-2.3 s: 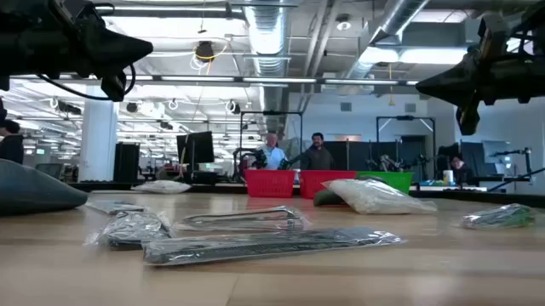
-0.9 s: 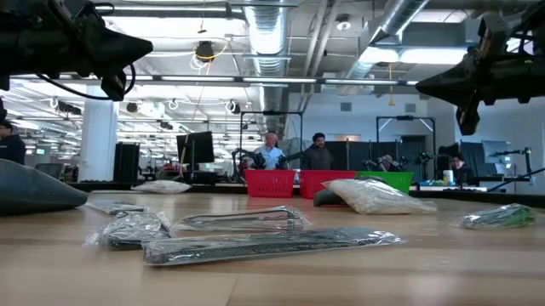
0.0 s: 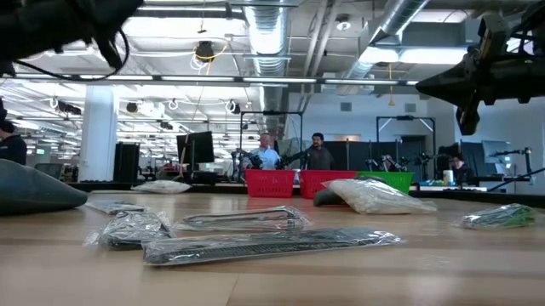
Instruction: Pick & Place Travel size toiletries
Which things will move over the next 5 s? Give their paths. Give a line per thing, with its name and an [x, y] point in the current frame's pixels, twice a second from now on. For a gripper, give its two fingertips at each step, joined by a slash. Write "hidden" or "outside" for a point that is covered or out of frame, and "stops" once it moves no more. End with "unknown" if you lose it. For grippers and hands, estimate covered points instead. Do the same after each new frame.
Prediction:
robot's right gripper: [415, 89]/[415, 89] [415, 89]/[415, 89] [415, 89]/[415, 89] [415, 89]/[415, 89] [415, 89]/[415, 89] [427, 33]/[427, 33] outside outside outside [355, 94]/[355, 94] [351, 137]/[352, 139]

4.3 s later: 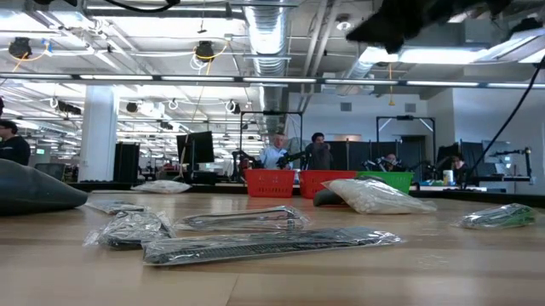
gray toiletry tube: [349, 192] [349, 192] [349, 192] [349, 192] [348, 192] [347, 192] [347, 192] [346, 192] [345, 191] [344, 190] [335, 179]
robot's right gripper: [346, 42]/[346, 42] [355, 130]/[355, 131] [361, 160]/[364, 162] [362, 174]/[364, 174] [367, 199]/[365, 192] [352, 194]/[352, 189] [353, 195]/[353, 191] [353, 196]/[353, 191] [355, 195]/[354, 192] [355, 195]/[355, 192] [341, 182]/[342, 181]

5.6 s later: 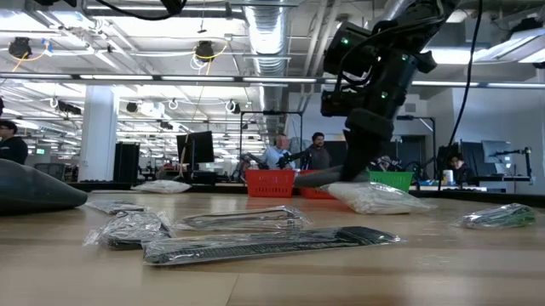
gray toiletry tube: [334, 177] [333, 176] [332, 170] [339, 143] [370, 104] [423, 64] [509, 54] hidden hidden hidden hidden
robot's right gripper: [341, 183]/[343, 181] [341, 182]/[342, 181] [334, 174]/[336, 174] [337, 145]/[343, 144] [378, 95]/[380, 96] [424, 54]/[428, 60] outside outside outside outside outside

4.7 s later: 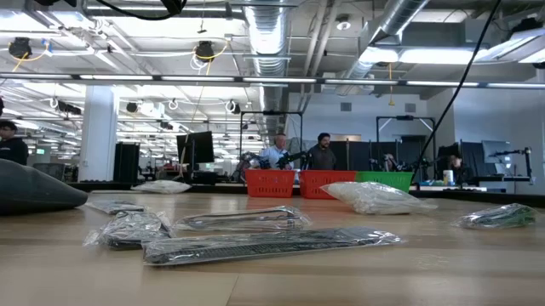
robot's left gripper: outside outside outside [215, 10]/[215, 10] [272, 83]/[272, 83] [260, 115]/[260, 114] [257, 99]/[257, 99] [223, 41]/[223, 40] [216, 36]/[216, 35] stops
robot's right gripper: outside outside [473, 84]/[476, 87] [385, 96]/[398, 97] [350, 130]/[362, 135] [363, 103]/[376, 120] [350, 56]/[351, 84] [368, 132]/[386, 148] [358, 175]/[379, 181] [369, 205]/[392, 205] [373, 205]/[387, 206]

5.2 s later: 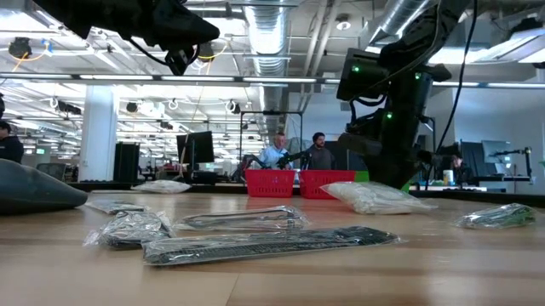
robot's left gripper: [217, 32]/[217, 32] [217, 32]/[217, 32] [217, 33]/[217, 32] [217, 31]/[217, 31] [217, 31]/[217, 31] [217, 31]/[217, 31] [217, 31]/[217, 30] [217, 31]/[217, 30] [217, 31]/[217, 30] [217, 31]/[217, 30] [206, 22]/[206, 21]
robot's right gripper: [377, 205]/[382, 205] [367, 175]/[372, 175] [355, 134]/[358, 134] [354, 151]/[358, 151] [365, 187]/[370, 186] [364, 190]/[371, 189] [357, 180]/[373, 179] [333, 121]/[348, 125] [314, 79]/[326, 87] [306, 55]/[315, 68] [301, 33]/[304, 55]

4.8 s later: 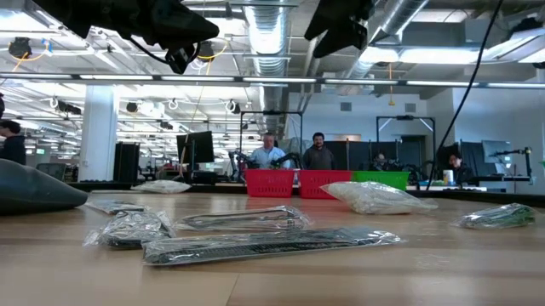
black comb in clear wrapper: [268, 246] [268, 246] [268, 246] [268, 246] [268, 246] [269, 249] [263, 238] [274, 221] [269, 211] [271, 206] [263, 203]
slim toiletry in clear wrapper: [243, 220] [243, 220] [243, 220] [243, 220] [241, 220] [232, 218] [225, 216] [217, 214] [199, 211] stops
dark toiletry in crinkled wrapper: [130, 230] [130, 230] [130, 230] [130, 230] [130, 230] [128, 230] [122, 230] stops
robot's left gripper: [217, 31]/[216, 30] [195, 21]/[195, 20] [199, 23]/[198, 23] [199, 23]/[199, 22] [201, 21]/[200, 21] [202, 19]/[201, 18] [202, 19]/[201, 18] [201, 19]/[201, 18] [203, 21]/[203, 20] [203, 21]/[203, 21] [215, 71]/[215, 71]
robot's right gripper: [306, 39]/[312, 57] [325, 110]/[316, 123] [357, 143]/[355, 145] [371, 190]/[370, 190] [361, 215]/[361, 215] [353, 249]/[353, 249] [329, 242]/[329, 242] [336, 236]/[336, 236] [319, 225]/[319, 225] [316, 218]/[316, 218] [289, 193]/[289, 193]

